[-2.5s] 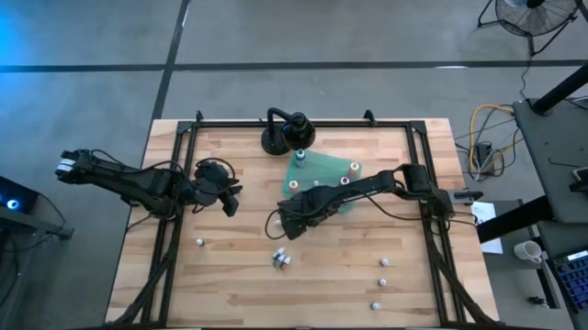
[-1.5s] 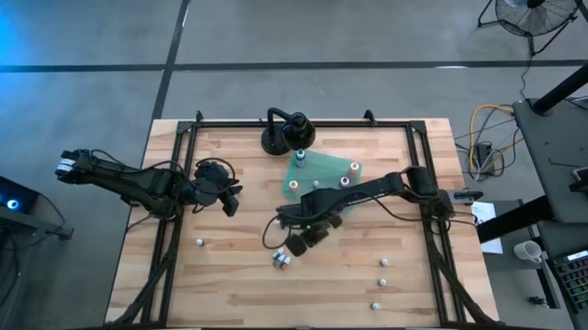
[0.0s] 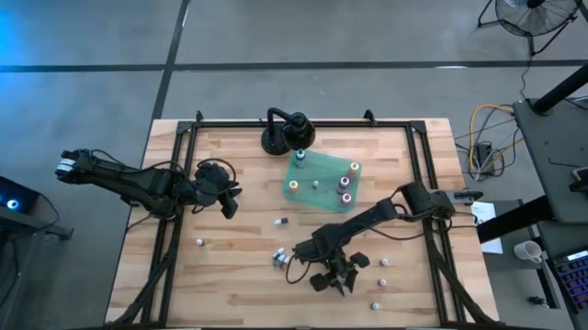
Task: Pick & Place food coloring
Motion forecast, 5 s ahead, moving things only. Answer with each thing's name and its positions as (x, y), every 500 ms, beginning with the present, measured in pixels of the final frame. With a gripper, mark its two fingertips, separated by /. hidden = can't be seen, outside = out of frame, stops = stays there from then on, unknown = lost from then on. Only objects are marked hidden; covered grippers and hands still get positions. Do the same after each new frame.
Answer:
robot's right gripper: (344, 297)/(350, 294) (338, 291)/(344, 284) (337, 287)/(338, 279) (334, 282)/(336, 273) (336, 284)/(340, 277) (335, 285)/(342, 281) (333, 285)/(343, 280) (334, 282)/(341, 278) (336, 277)/(338, 276) (339, 282)/(339, 282) (323, 254)/(326, 251)

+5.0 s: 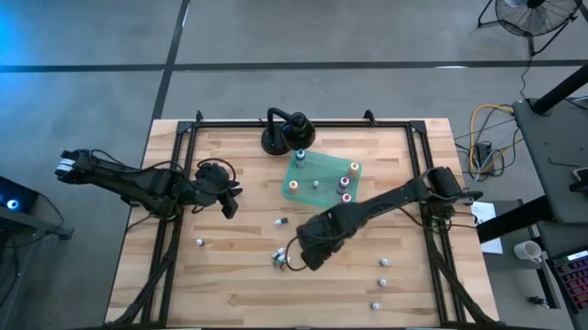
robot's right gripper: (323, 254)/(326, 251) (324, 258)/(324, 247) (327, 252)/(321, 243) (325, 250)/(318, 242) (323, 251)/(317, 244) (324, 250)/(319, 246) (323, 250)/(320, 247) (341, 248)/(341, 246) (373, 271)/(375, 269) (366, 276)/(368, 275) (364, 274)/(369, 272)

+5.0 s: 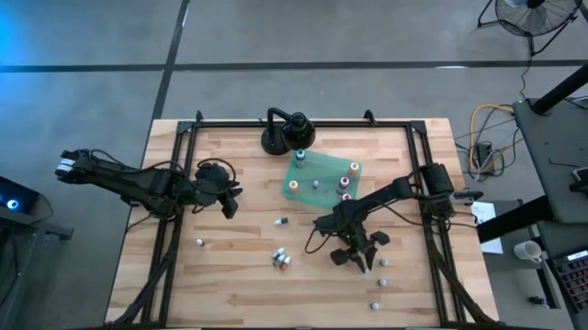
robot's right gripper: (364, 274)/(369, 272) (354, 269)/(359, 266) (329, 253)/(337, 246) (288, 251)/(286, 240) (290, 261)/(283, 251) (286, 267)/(280, 258) (291, 266)/(284, 258) (291, 266)/(286, 260) (290, 267)/(286, 262) (289, 265)/(288, 263) (308, 254)/(308, 251)

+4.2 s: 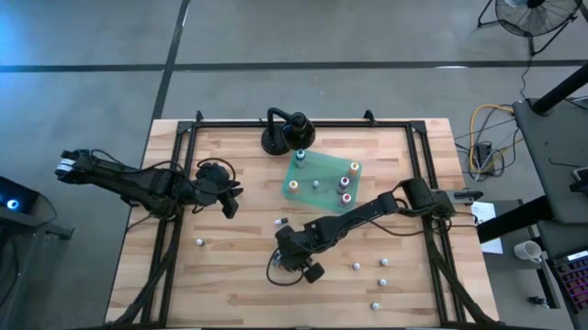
red food coloring bottle: (285, 263) hidden hidden (342, 257) stops
robot's right gripper: (289, 266)/(286, 262) (294, 264)/(293, 261) (323, 252)/(324, 249) (349, 266)/(351, 264) (344, 262)/(347, 260) (341, 259)/(347, 254) (314, 246)/(319, 239) (270, 237)/(268, 228) (268, 230)/(268, 221) (278, 231)/(277, 224) (275, 230)/(274, 222)

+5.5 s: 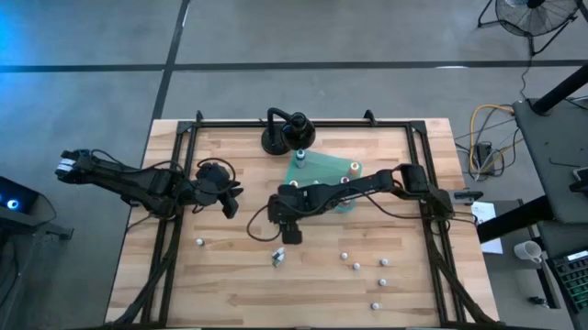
robot's right gripper: (279, 225)/(278, 213) (275, 227)/(275, 214) (279, 227)/(278, 215) (280, 230)/(279, 221) (279, 227)/(279, 223) (264, 226)/(265, 223) (245, 234)/(246, 231) (245, 227)/(247, 224) (247, 228)/(250, 225) (248, 232)/(249, 230) (253, 217)/(254, 214)

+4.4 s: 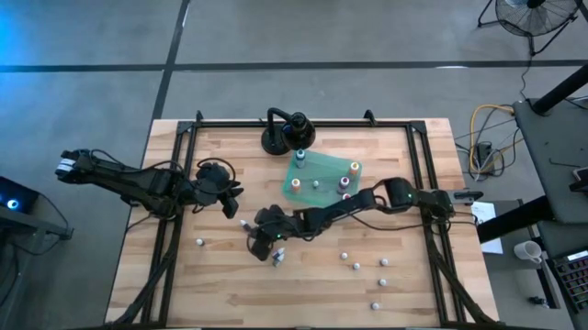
robot's left gripper: (241, 184)/(244, 188) (241, 184)/(244, 188) (240, 180)/(243, 184) (243, 182)/(247, 185) (221, 165)/(224, 169) (207, 167)/(210, 170) (207, 171)/(210, 174) (215, 167)/(218, 170) (231, 197)/(232, 203) (236, 220)/(235, 225) (244, 217)/(242, 221)
robot's right gripper: (248, 234)/(250, 232) (252, 219)/(253, 217) (262, 216)/(263, 213) (266, 221)/(267, 219) (272, 228)/(273, 226) (246, 220)/(248, 219) (245, 223)/(247, 221) (275, 235)/(277, 233) (292, 266)/(294, 264) (332, 267)/(335, 266) (347, 243)/(350, 242)

